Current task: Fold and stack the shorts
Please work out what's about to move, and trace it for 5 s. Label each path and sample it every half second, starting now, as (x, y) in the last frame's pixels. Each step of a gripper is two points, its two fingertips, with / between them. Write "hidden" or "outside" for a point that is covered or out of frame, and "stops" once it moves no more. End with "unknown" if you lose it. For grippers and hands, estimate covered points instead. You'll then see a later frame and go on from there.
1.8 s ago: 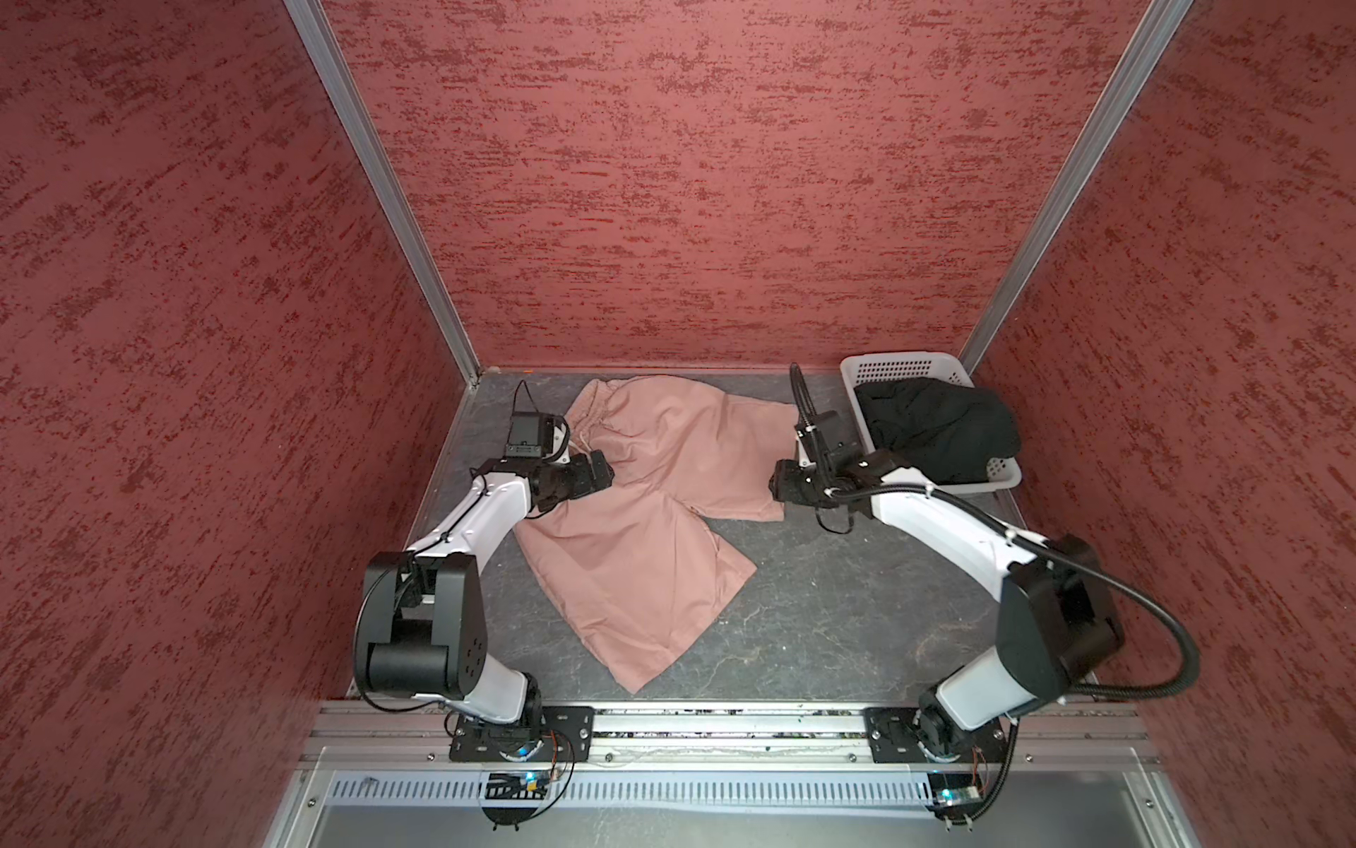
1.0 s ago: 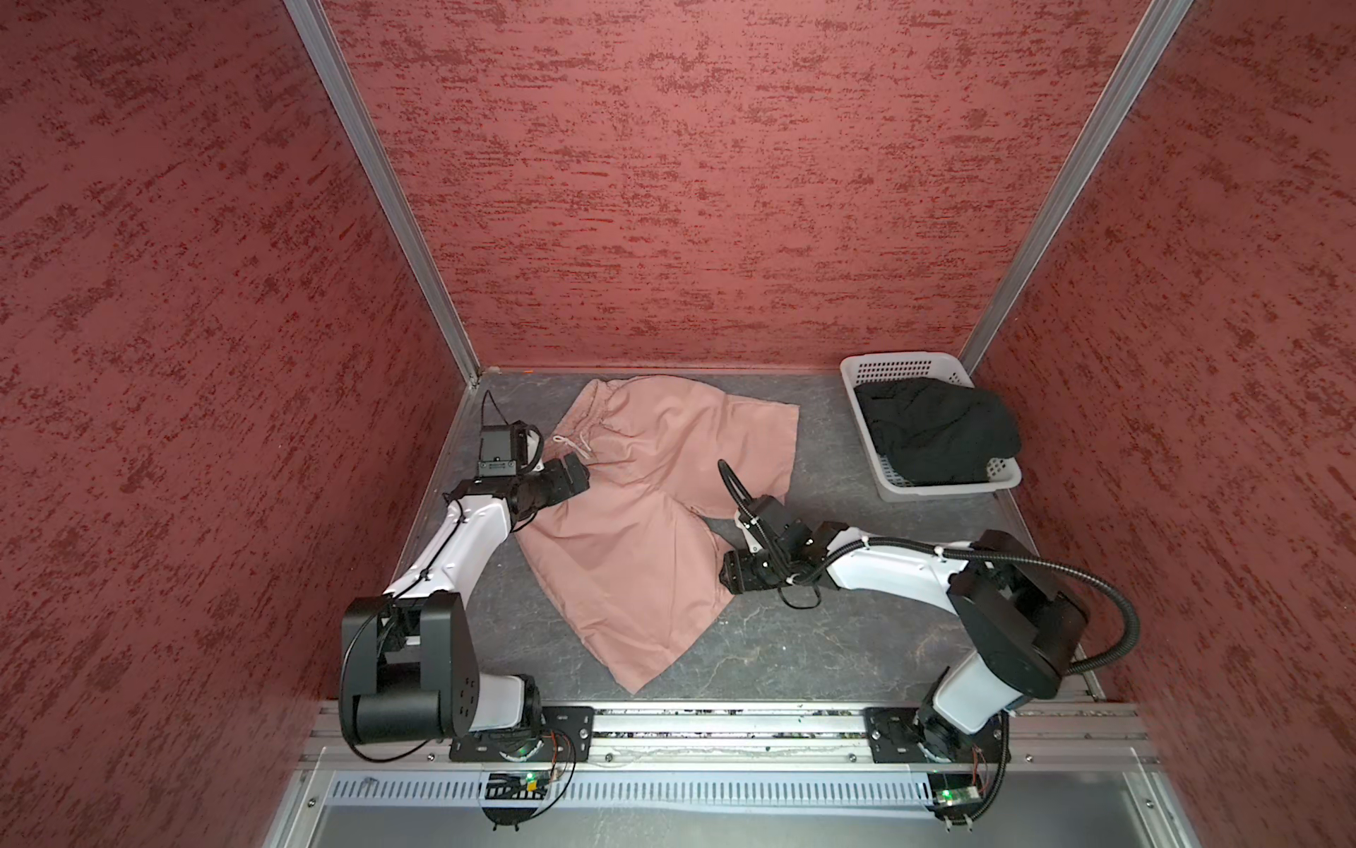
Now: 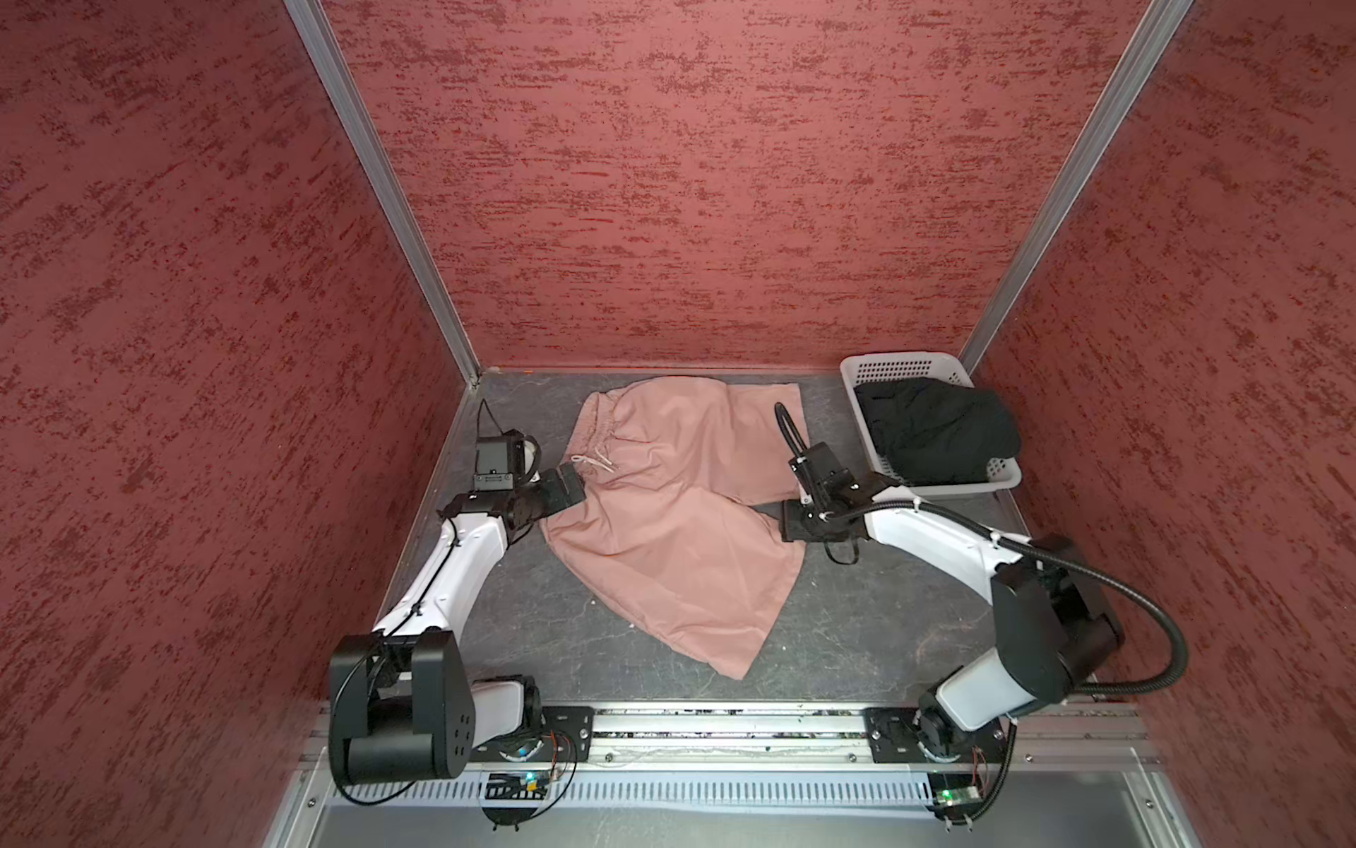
pink shorts: (684, 505) (684, 503) (684, 502) (685, 502) (686, 500) (686, 503) (672, 512) (664, 507) (667, 494) (672, 488) (663, 469)
robot's left gripper: (535, 504)/(581, 483) (511, 524)/(547, 490) (516, 527)/(550, 493) (532, 525)/(566, 493) (539, 523)/(568, 495) (553, 509)/(554, 508) (543, 513)/(545, 511) (526, 535)/(528, 534) (515, 511)/(517, 510) (517, 497)/(519, 495) (519, 461)/(521, 460)
robot's right gripper: (779, 530)/(810, 529) (695, 666)/(721, 634) (719, 683)/(741, 650) (743, 667)/(743, 666) (738, 659)/(739, 659) (738, 650)/(739, 650) (745, 638)/(746, 638) (780, 604)/(781, 604) (797, 508)/(798, 508) (773, 436)/(774, 435) (764, 412)/(765, 411)

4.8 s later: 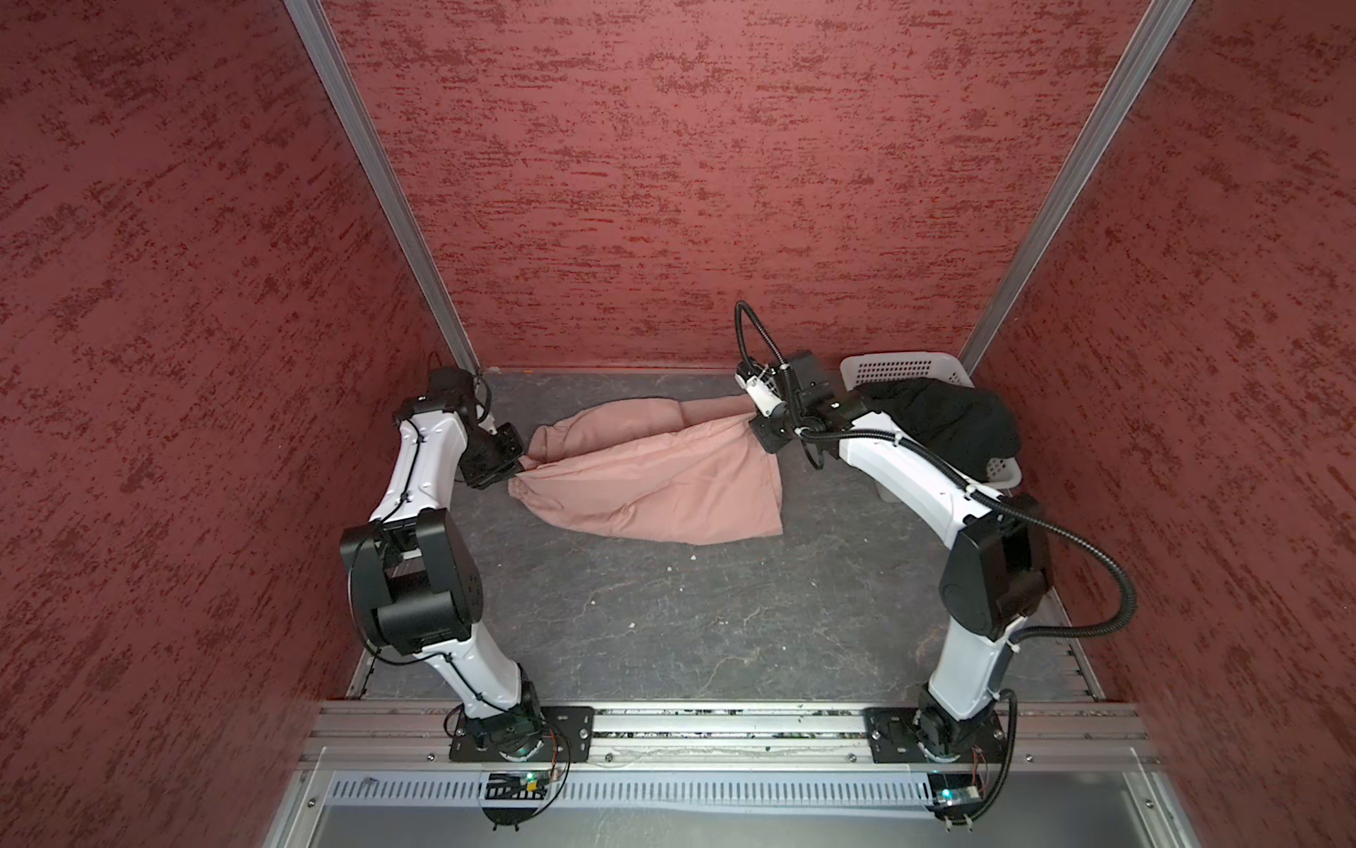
pink shorts: (665, 471) (659, 466) (658, 481) (644, 490) (631, 486) (623, 485) (623, 485) (623, 485) (623, 485) (625, 485) (638, 488)
robot's left gripper: (520, 471)/(521, 470) (506, 465)/(508, 464) (512, 522)/(514, 520) (499, 522)/(501, 521) (486, 526)/(487, 524) (444, 504)/(479, 461) (470, 499)/(512, 462) (479, 534)/(514, 492) stops
robot's right gripper: (764, 419)/(765, 418) (787, 406)/(789, 405) (793, 474)/(794, 473) (769, 418)/(769, 417) (703, 380)/(703, 379) (687, 406)/(714, 384) (746, 433)/(781, 422) (730, 455)/(757, 447) (729, 465)/(744, 461) (743, 478)/(744, 478) (760, 468)/(761, 468)

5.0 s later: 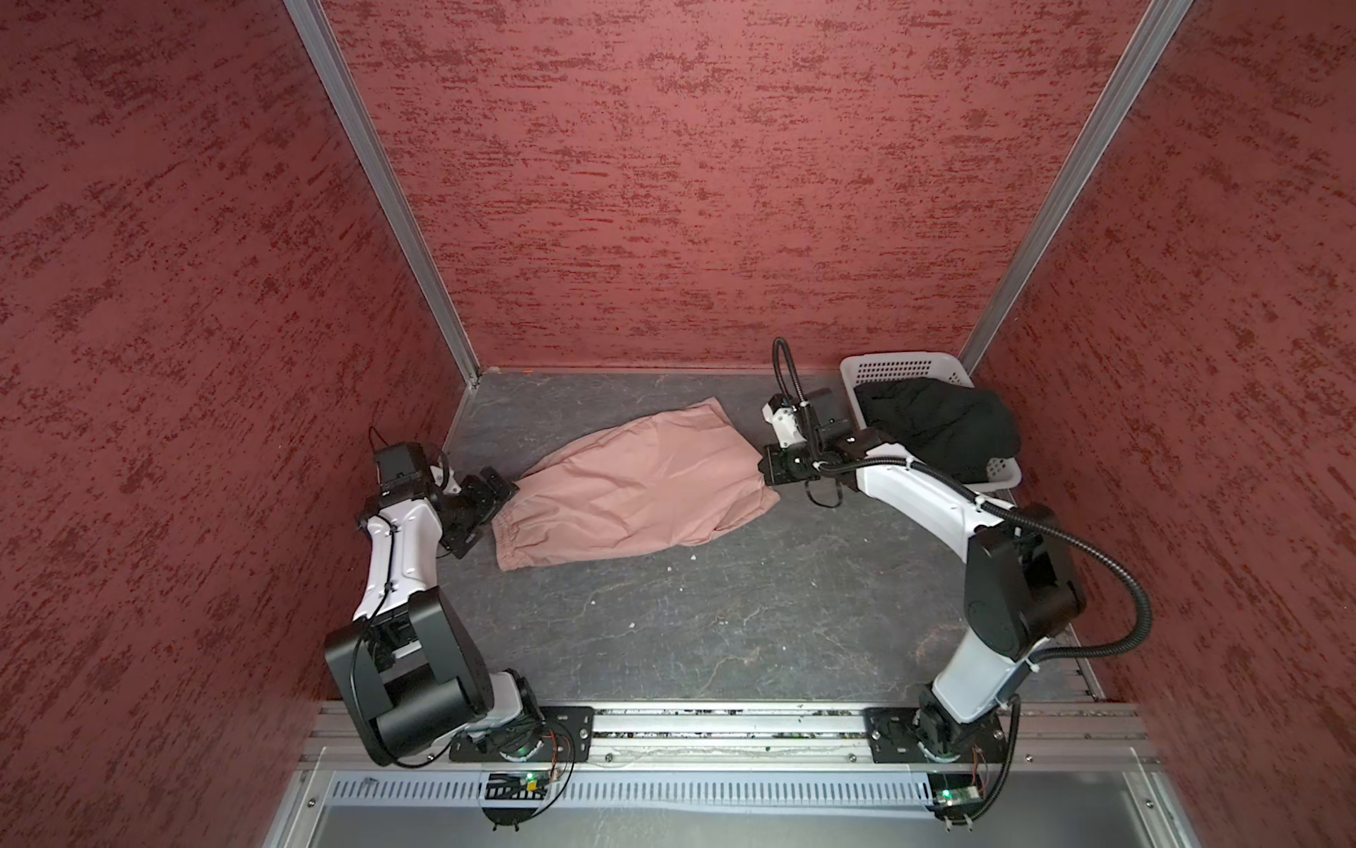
pink shorts: (638, 488) (640, 492) (640, 492) (640, 492) (640, 492) (641, 492) (648, 495) (655, 497) (695, 507) (706, 511) (706, 511)
robot's left gripper: (483, 530)/(517, 489) (488, 527)/(522, 487) (537, 488)/(574, 458) (561, 492)/(597, 465) (552, 489)/(593, 462) (535, 476)/(580, 451) (526, 493)/(569, 464) (516, 497)/(559, 466) (525, 503)/(566, 472) (578, 475)/(606, 461) (608, 473)/(639, 460)
robot's right gripper: (760, 468)/(761, 468) (762, 491)/(791, 489) (717, 475)/(724, 474) (740, 508)/(743, 508) (793, 526)/(801, 528) (746, 459)/(780, 456) (742, 478)/(776, 474) (746, 484)/(752, 483) (800, 515)/(803, 515) (800, 463)/(819, 464) (778, 438)/(807, 440)

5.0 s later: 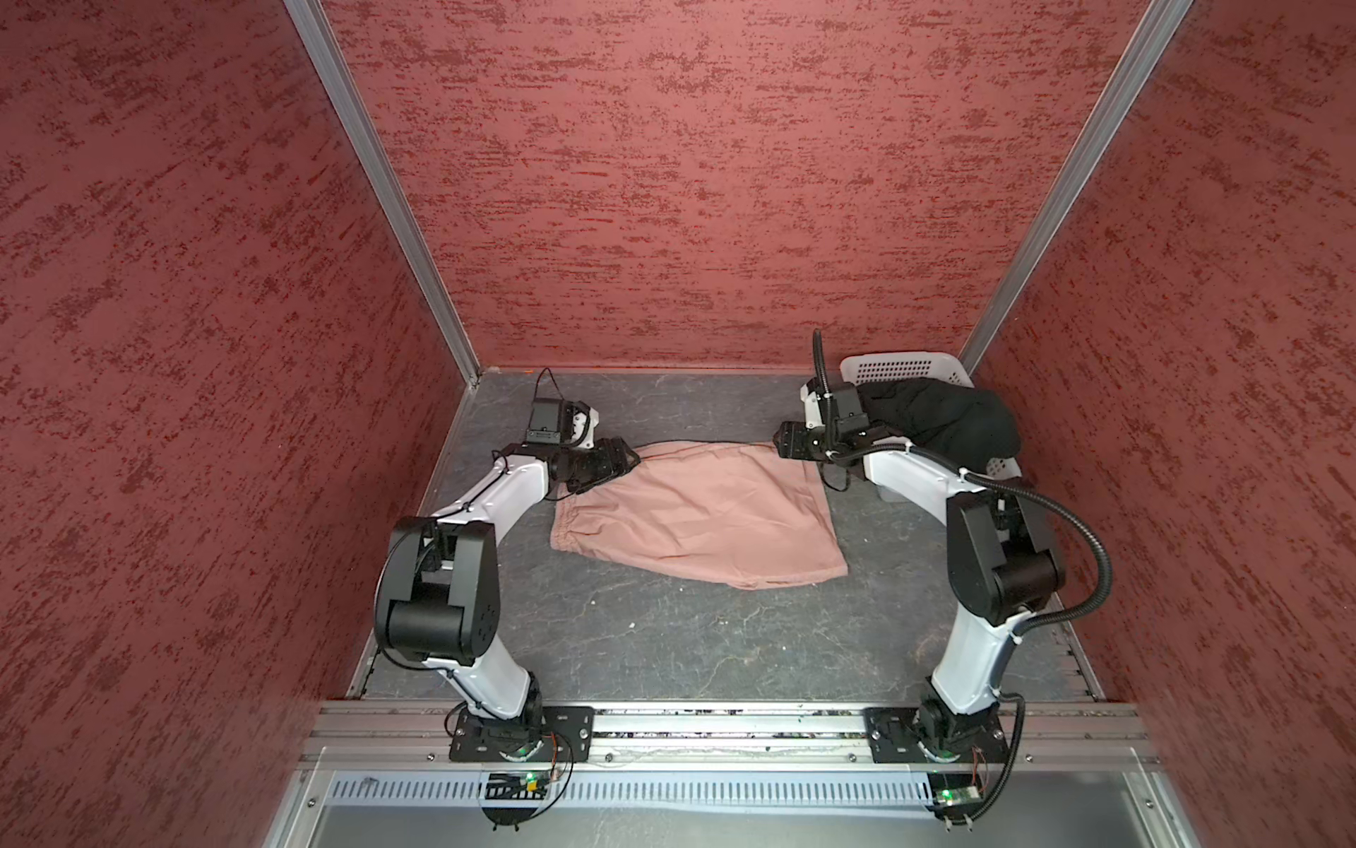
pink shorts: (706, 511) (706, 511) (714, 507) (722, 503) (727, 502) (744, 500) stops
robot's left gripper: (608, 473)/(639, 460) (588, 455)/(626, 440) (580, 464)/(618, 448) (577, 467)/(616, 451) (599, 474)/(637, 460) (627, 474)/(664, 462) (635, 461)/(673, 450) (567, 487)/(607, 463) (591, 523)/(619, 492) (608, 494)/(615, 486) (591, 474)/(594, 471)
robot's right gripper: (778, 438)/(807, 440) (785, 451)/(812, 452) (786, 460)/(792, 460) (810, 433)/(811, 433) (821, 448)/(821, 448) (833, 453)/(834, 454) (827, 450)/(852, 453) (761, 487)/(793, 478) (770, 546)/(803, 539) (775, 558)/(807, 559) (799, 551)/(834, 560)

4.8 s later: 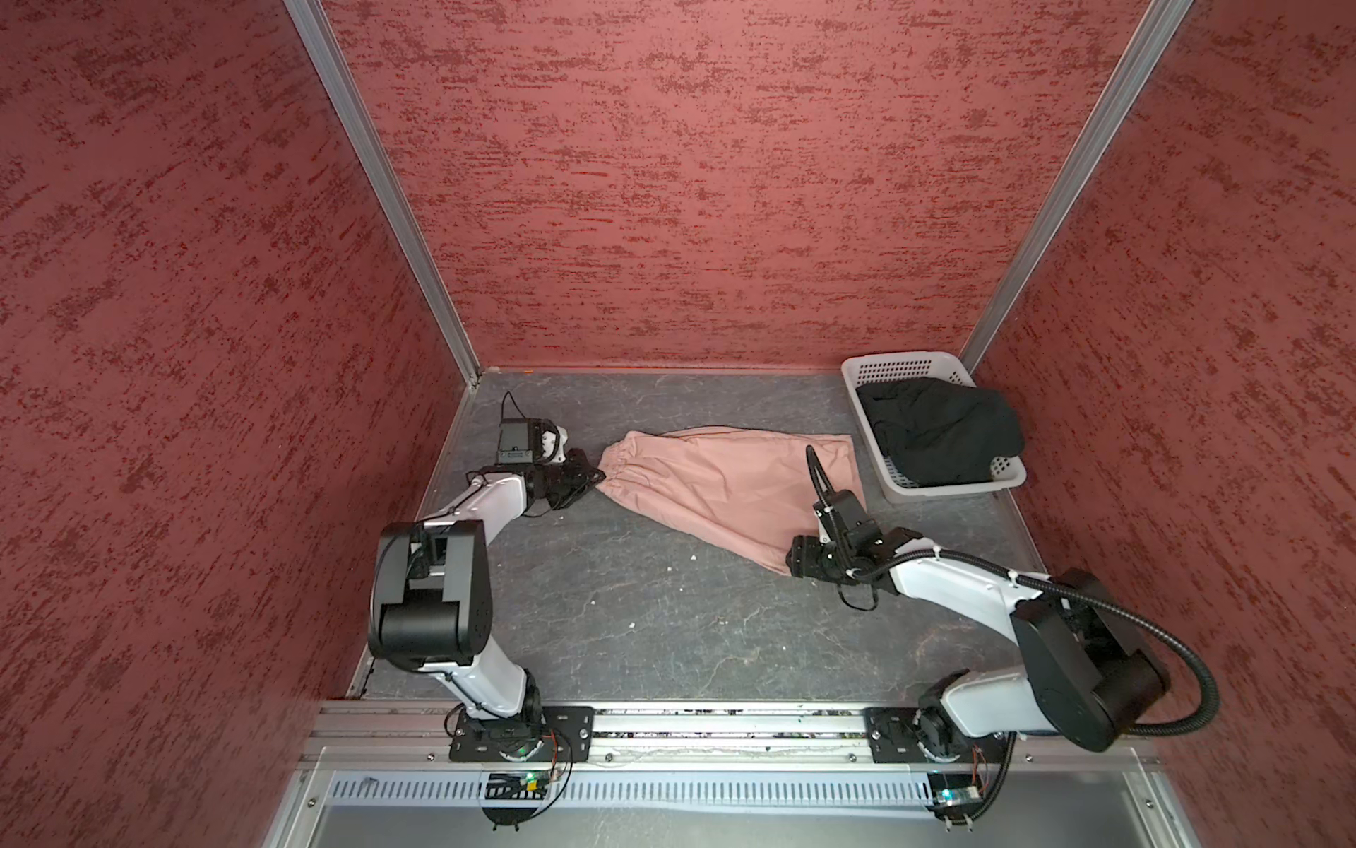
robot's left gripper: (601, 477)/(603, 475) (580, 533)/(603, 514) (590, 484)/(628, 463) (630, 518)/(667, 499) (484, 457)/(529, 428) (474, 514)/(515, 477) (463, 507)/(505, 470) (463, 509)/(503, 471) (545, 542)/(572, 506) (587, 530)/(611, 496) (608, 528)/(629, 500)
robot's right gripper: (789, 560)/(822, 565) (811, 552)/(848, 563) (815, 506)/(849, 513) (792, 492)/(825, 495) (656, 535)/(687, 497) (606, 579)/(625, 531) (595, 563)/(608, 518) (613, 534)/(614, 532) (621, 504)/(623, 503) (615, 521)/(617, 519) (610, 528)/(612, 526)

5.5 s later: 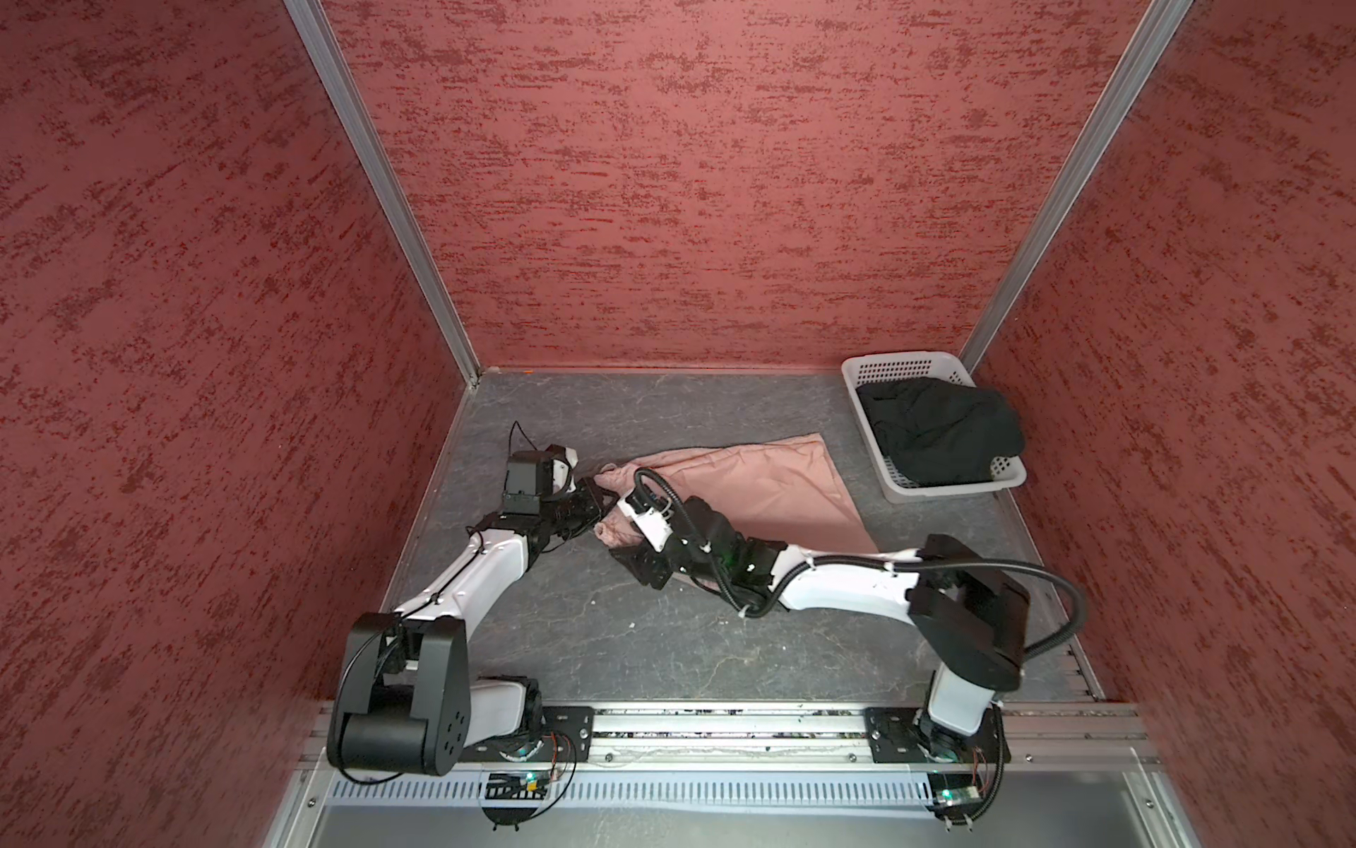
pink shorts: (744, 511) (719, 526) (687, 532) (669, 533) (675, 536) (681, 536) stops
robot's left gripper: (614, 501)/(618, 497) (601, 507)/(606, 504) (576, 496)/(583, 493) (557, 480)/(565, 478) (597, 480)/(604, 478) (664, 478)/(670, 477) (714, 496)/(748, 489) (660, 461)/(713, 453) (612, 519)/(661, 507) (615, 526)/(660, 513) (629, 522)/(673, 511)
robot's right gripper: (614, 547)/(634, 524) (688, 480)/(690, 480) (664, 499)/(682, 496) (743, 523)/(771, 521) (748, 527)/(758, 527) (738, 524)/(747, 524) (731, 522)/(746, 523) (774, 499)/(796, 499) (692, 506)/(698, 504) (740, 571)/(741, 571) (709, 516)/(722, 514)

